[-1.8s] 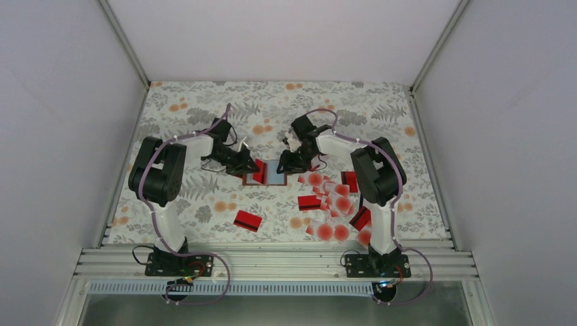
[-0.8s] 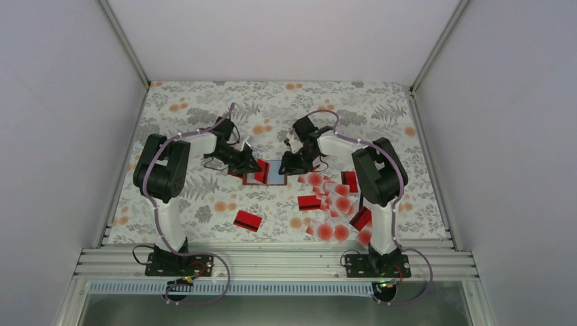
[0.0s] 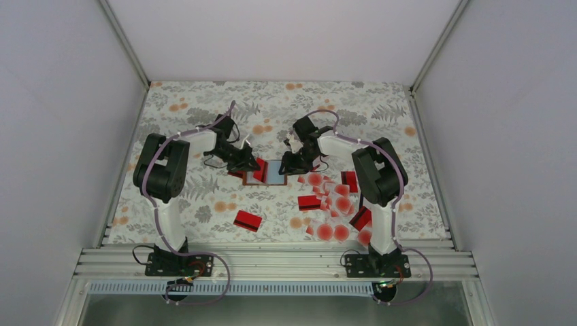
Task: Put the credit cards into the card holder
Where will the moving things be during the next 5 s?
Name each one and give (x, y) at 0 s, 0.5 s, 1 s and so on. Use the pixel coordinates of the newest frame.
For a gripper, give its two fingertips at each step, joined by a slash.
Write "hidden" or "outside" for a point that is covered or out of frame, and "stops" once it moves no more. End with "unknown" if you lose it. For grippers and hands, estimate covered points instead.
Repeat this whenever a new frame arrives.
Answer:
robot's left gripper: (259, 169)/(260, 169) (260, 171)/(261, 170) (263, 170)/(263, 170) (264, 170)/(264, 170) (265, 170)/(265, 170) (265, 172)/(265, 172) (265, 171)/(266, 171) (267, 171)/(268, 171) (270, 172)/(272, 172) (268, 174)/(278, 171) (262, 175)/(281, 174)

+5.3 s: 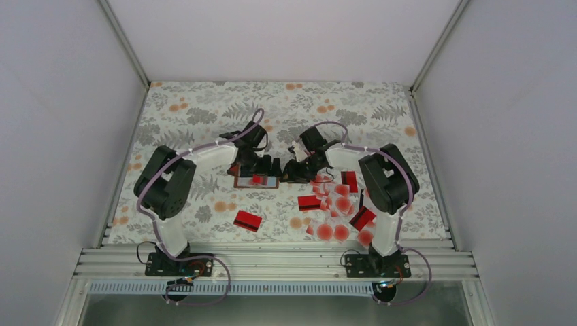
red credit card: (258, 175) (258, 175) (258, 176) (260, 176) (260, 176) (261, 176) (263, 176) (265, 176) (267, 175) stops
robot's left gripper: (258, 175)/(281, 175) (251, 175)/(276, 178) (253, 176)/(274, 179) (257, 176)/(275, 179) (259, 176)/(276, 178) (255, 176)/(272, 178) (258, 177)/(275, 179) (261, 177)/(278, 178) (263, 176)/(279, 177) (263, 173)/(280, 174) (251, 164)/(272, 165)

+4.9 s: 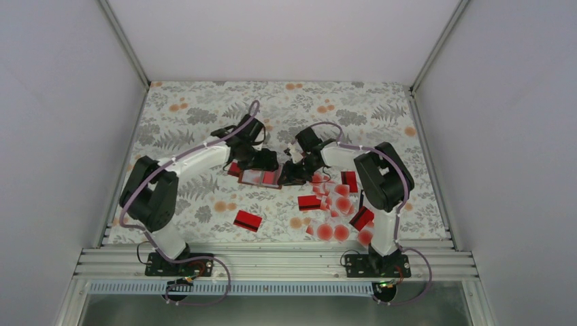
brown card holder: (261, 174) (261, 174) (261, 174) (262, 174) (262, 174) (263, 173) (264, 172) (266, 172) (269, 173) (272, 174) (273, 175)
robot's left gripper: (257, 166)/(277, 167) (242, 164)/(260, 165) (238, 166)/(255, 165) (241, 169)/(257, 168) (242, 169)/(257, 168) (243, 168)/(257, 166) (245, 168)/(259, 165) (247, 165)/(260, 163) (259, 166)/(272, 165) (271, 169)/(284, 168) (276, 175)/(287, 174)
robot's right gripper: (279, 183)/(284, 184) (281, 182)/(286, 183) (270, 166)/(276, 168) (276, 176)/(282, 177) (276, 176)/(282, 177) (276, 176)/(281, 177) (276, 176)/(281, 177) (276, 176)/(281, 177) (276, 176)/(281, 177) (279, 173)/(284, 174) (296, 158)/(302, 159)

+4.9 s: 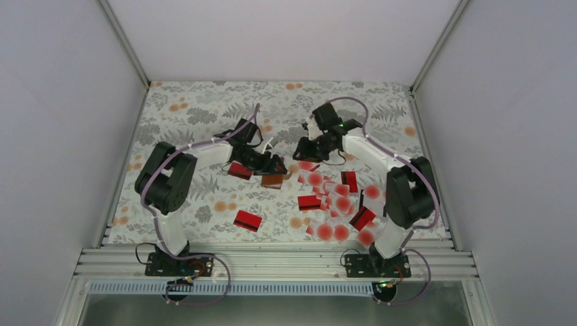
robot's left gripper: (276, 173)/(287, 172) (278, 166)/(287, 166) (257, 162)/(266, 163) (261, 166)/(269, 168) (266, 167)/(273, 169) stops
robot's right gripper: (294, 157)/(301, 158) (301, 167)/(308, 169) (302, 168)/(308, 170) (302, 171)/(307, 173) (296, 171)/(301, 173) (291, 167)/(296, 169) (293, 166)/(298, 168) (300, 173)/(303, 174) (291, 174)/(293, 175) stops

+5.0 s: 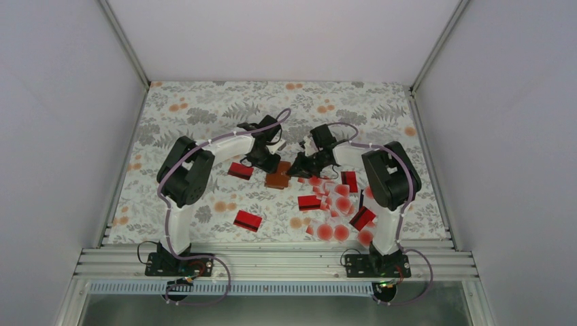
brown card holder: (278, 175) (277, 175) (274, 183) stops
robot's left gripper: (267, 168)/(275, 172) (263, 166)/(275, 172) (259, 177)/(278, 184) (258, 186)/(272, 189) (260, 186)/(269, 187) stops
robot's right gripper: (287, 173)/(289, 174) (286, 174)/(288, 175) (283, 175)/(285, 176) (282, 177)/(284, 178) (280, 178)/(282, 179) (280, 179)/(283, 180) (280, 180)/(282, 181) (275, 177)/(278, 178) stops

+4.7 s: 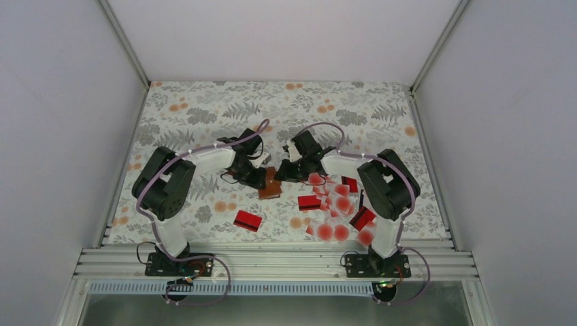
robot's left gripper: (259, 186)/(265, 188) (263, 184)/(268, 186) (262, 182)/(269, 186) (262, 177)/(273, 182) stops
robot's right gripper: (274, 178)/(277, 179) (267, 181)/(270, 181) (278, 175)/(281, 175) (286, 183)/(288, 184) (283, 186)/(286, 186) (283, 185)/(286, 186) (281, 184)/(283, 185) (279, 184)/(281, 185) stops

